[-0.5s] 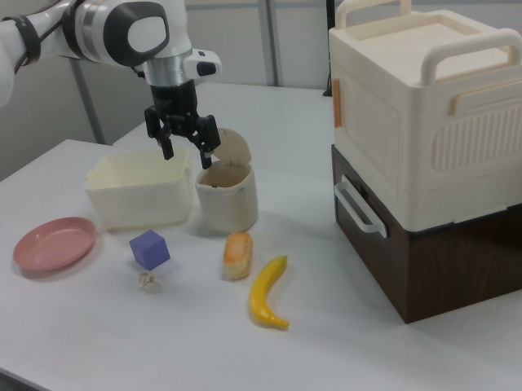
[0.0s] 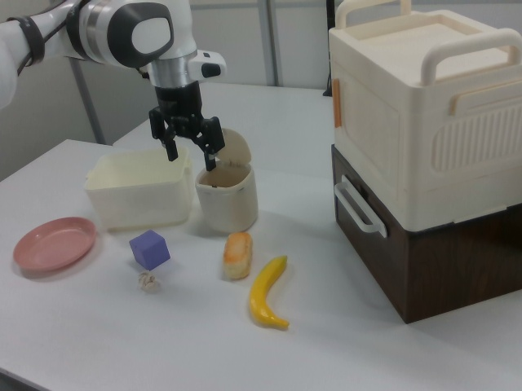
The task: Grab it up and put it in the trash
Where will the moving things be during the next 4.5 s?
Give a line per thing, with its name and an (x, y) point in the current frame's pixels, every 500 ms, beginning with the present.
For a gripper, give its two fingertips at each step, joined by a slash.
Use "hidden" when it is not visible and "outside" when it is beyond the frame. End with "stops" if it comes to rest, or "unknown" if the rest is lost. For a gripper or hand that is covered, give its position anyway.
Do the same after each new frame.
crumpled paper ball: (148, 281) (147, 281) (147, 281) (146, 281) (148, 260) (151, 239) (169, 217) (198, 194) (217, 179) hidden
gripper: (212, 170)/(177, 161) (198, 184)/(163, 176) (170, 217)/(135, 211) (163, 263)/(129, 265) (154, 280)/(134, 282) (152, 266)/(144, 267) (178, 190)/(172, 189) (213, 168)/(208, 165) (228, 162)/(210, 150) (227, 166)/(195, 158)

